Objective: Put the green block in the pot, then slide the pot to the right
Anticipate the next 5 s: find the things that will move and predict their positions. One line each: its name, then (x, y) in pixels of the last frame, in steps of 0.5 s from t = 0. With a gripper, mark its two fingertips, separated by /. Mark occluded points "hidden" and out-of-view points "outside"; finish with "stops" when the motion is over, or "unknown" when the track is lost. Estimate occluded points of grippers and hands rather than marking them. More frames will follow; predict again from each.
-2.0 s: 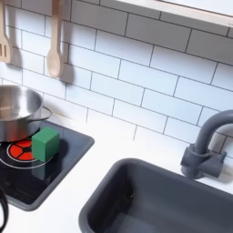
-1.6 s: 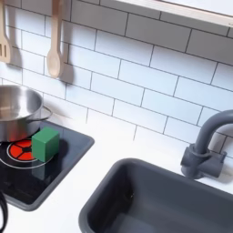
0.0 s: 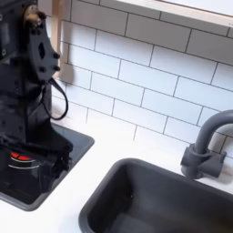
steel pot: (8, 113) (8, 113) (8, 113) (8, 113) (8, 113) (8, 113) (8, 113) (7, 113) (6, 112) (3, 109) (2, 108)
black robot gripper: (2, 171)/(46, 192) (7, 157)/(48, 175) (13, 143)/(51, 159) (18, 129)/(54, 142) (23, 129)/(58, 140) (28, 132)/(61, 142) (31, 135)/(62, 145) (31, 140)/(62, 150) (31, 144)/(61, 155) (30, 151)/(60, 161) (32, 153)/(55, 162)

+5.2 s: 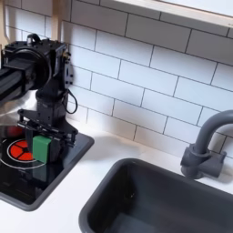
green block: (46, 146) (46, 144) (46, 140) (47, 130) (39, 118) (25, 101) (12, 87) (4, 80) (1, 78) hidden hidden
black robot gripper: (33, 154)/(53, 161) (34, 153)/(54, 160) (34, 149)/(56, 157) (34, 139)/(57, 147) (26, 127)/(49, 134) (14, 110)/(36, 116) (4, 96)/(23, 102) (0, 87)/(13, 93) (0, 85)/(5, 91) (0, 88)/(3, 94) (0, 90)/(3, 96)

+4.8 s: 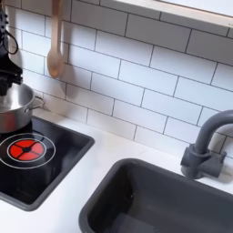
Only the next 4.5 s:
green block: hidden hidden (1, 101) (1, 102) (1, 106) (15, 115) (26, 123) (36, 130) (43, 137) (50, 142)
steel pot: (1, 107) (1, 107) (1, 107) (1, 107) (3, 108) (16, 116) (26, 123) (35, 131) (42, 138) (49, 145)
black robot gripper: (0, 90)/(3, 96) (0, 91)/(5, 97) (0, 92)/(11, 100) (0, 100)/(11, 109) (0, 106)/(14, 116) (1, 116)/(27, 127) (9, 124)/(38, 135) (20, 131)/(49, 142) (28, 137)/(56, 149) (35, 143)/(64, 155)

